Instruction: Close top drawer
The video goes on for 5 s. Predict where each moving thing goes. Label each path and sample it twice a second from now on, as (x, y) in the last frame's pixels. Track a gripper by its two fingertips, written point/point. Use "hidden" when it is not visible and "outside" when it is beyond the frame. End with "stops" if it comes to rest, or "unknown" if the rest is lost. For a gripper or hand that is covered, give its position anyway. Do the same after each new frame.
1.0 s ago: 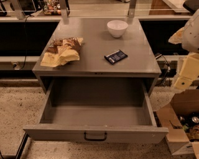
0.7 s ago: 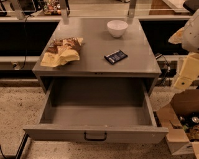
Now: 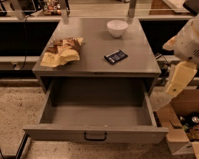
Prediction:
gray drawer with black handle: (97, 111) (97, 111) (97, 111) (97, 111) (97, 111) (97, 111) (97, 111) (97, 111) (97, 111) (97, 109) (97, 103)
robot gripper with yellow fingers: (163, 47)/(168, 96) (154, 63)/(153, 118) (149, 76)/(146, 124) (141, 96)/(140, 128) (133, 128)/(132, 135) (131, 133)/(130, 140) (129, 139)/(128, 144) (125, 142)/(125, 146) (122, 144)/(122, 149) (122, 139)/(122, 143) (122, 127)/(121, 130)

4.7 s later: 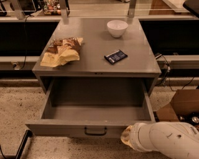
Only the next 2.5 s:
gray drawer with black handle: (97, 108) (97, 101) (97, 95) (97, 90) (97, 88) (97, 88)
robot gripper with yellow fingers: (122, 136)/(122, 139) (122, 122)/(121, 126) (120, 111)/(119, 114) (117, 101)/(116, 103) (117, 98)/(116, 100) (115, 106)/(114, 109)

